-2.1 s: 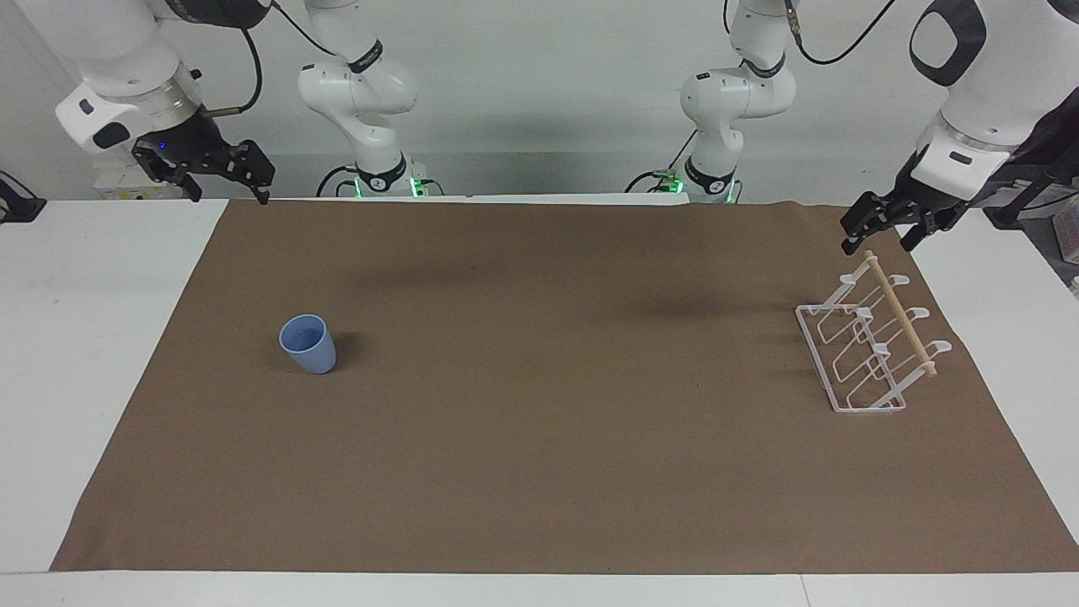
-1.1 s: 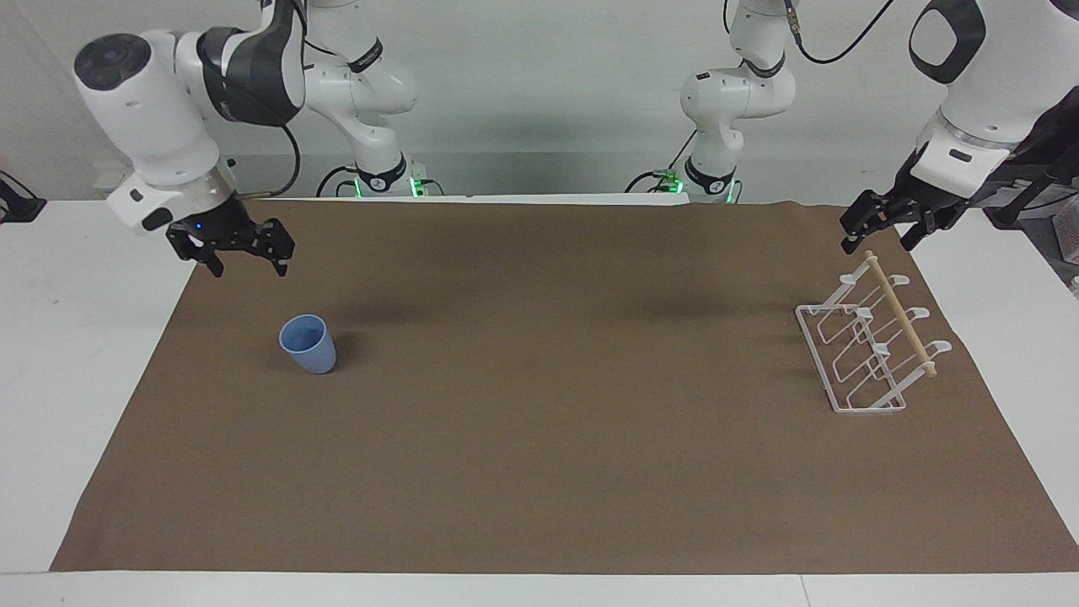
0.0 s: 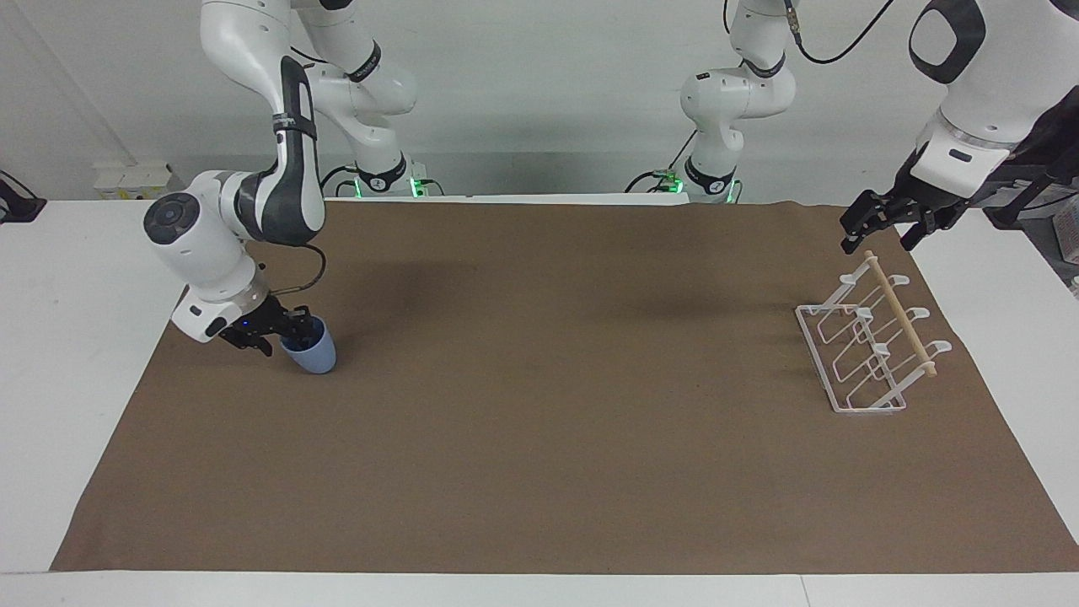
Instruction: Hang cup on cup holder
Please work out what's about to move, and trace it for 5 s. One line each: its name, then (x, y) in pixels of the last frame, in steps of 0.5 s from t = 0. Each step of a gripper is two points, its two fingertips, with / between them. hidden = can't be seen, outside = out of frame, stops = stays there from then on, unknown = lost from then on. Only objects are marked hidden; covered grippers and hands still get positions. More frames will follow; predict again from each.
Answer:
blue cup: (307, 344) (307, 340) (386, 309) (516, 277) (605, 269) stops
robot's left gripper: (851, 248)/(906, 244) (851, 248)/(906, 244) (851, 248)/(906, 244) (851, 247)/(905, 244) (851, 246)/(905, 241) (795, 259)/(835, 242) (713, 281)/(725, 250) (664, 288)/(662, 252) (633, 287)/(629, 248) (619, 301)/(610, 261) (603, 295)/(598, 263)
robot's right gripper: (273, 353)/(306, 347) (288, 351)/(291, 350) (360, 320)/(362, 319) (523, 280)/(525, 279) (591, 271)/(592, 271) stops

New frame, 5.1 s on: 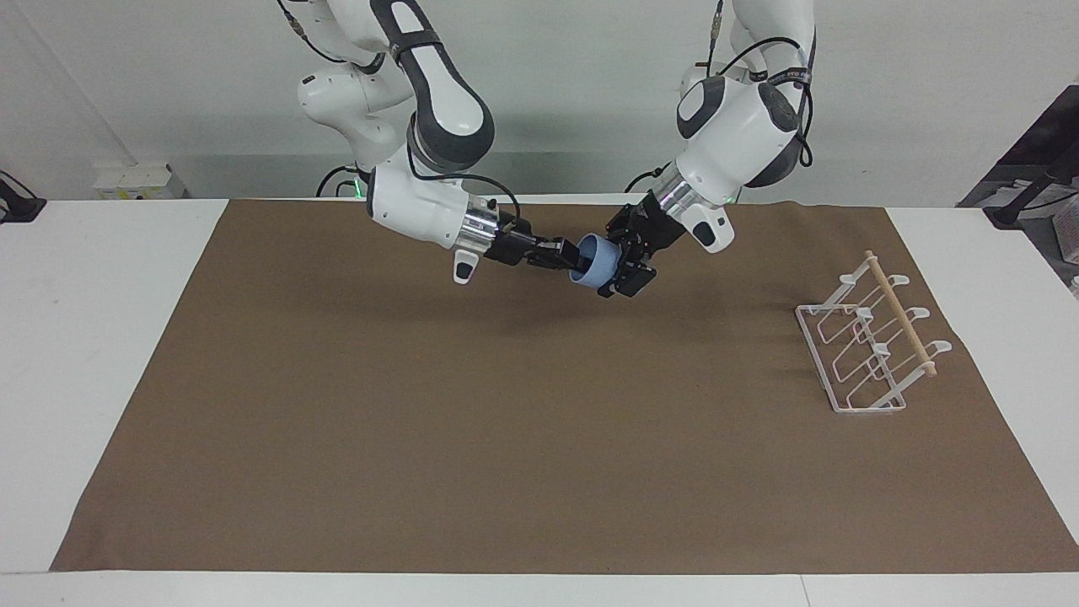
blue cup: (607, 265) (615, 267) (689, 290) (793, 308) (899, 322) (915, 336) (913, 342) (914, 341) (904, 344) (886, 353) (861, 364)
robot's left gripper: (603, 295)/(598, 263) (607, 298)/(601, 265) (682, 320)/(678, 288) (796, 331)/(798, 298) (894, 353)/(905, 313) (917, 366)/(924, 325) (917, 371)/(919, 332) (919, 371)/(920, 332) (904, 373)/(906, 336) (900, 376)/(903, 333) (899, 370)/(902, 323)
robot's right gripper: (593, 268)/(595, 268) (563, 276)/(580, 271) (418, 305)/(455, 298) (279, 303)/(331, 303) (195, 211)/(257, 217) stops

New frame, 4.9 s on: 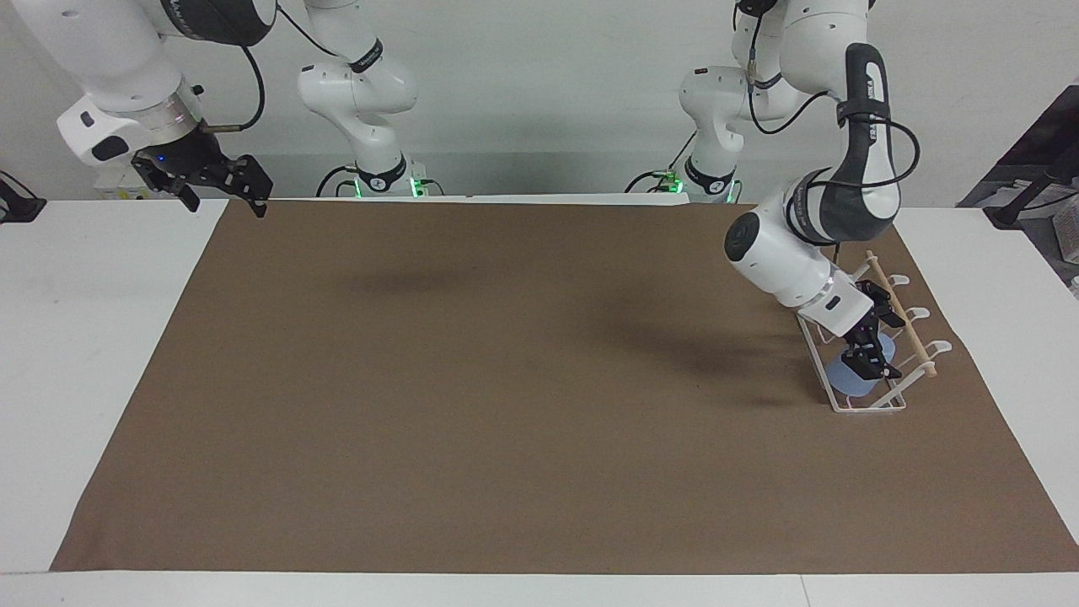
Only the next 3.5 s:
robot's left gripper: (899, 373)/(902, 326) (889, 358)/(897, 310) (841, 326)/(867, 287) (828, 282)/(877, 263) (850, 261)/(910, 257) (858, 264)/(914, 261) (861, 261)/(917, 258) (865, 247)/(924, 245)

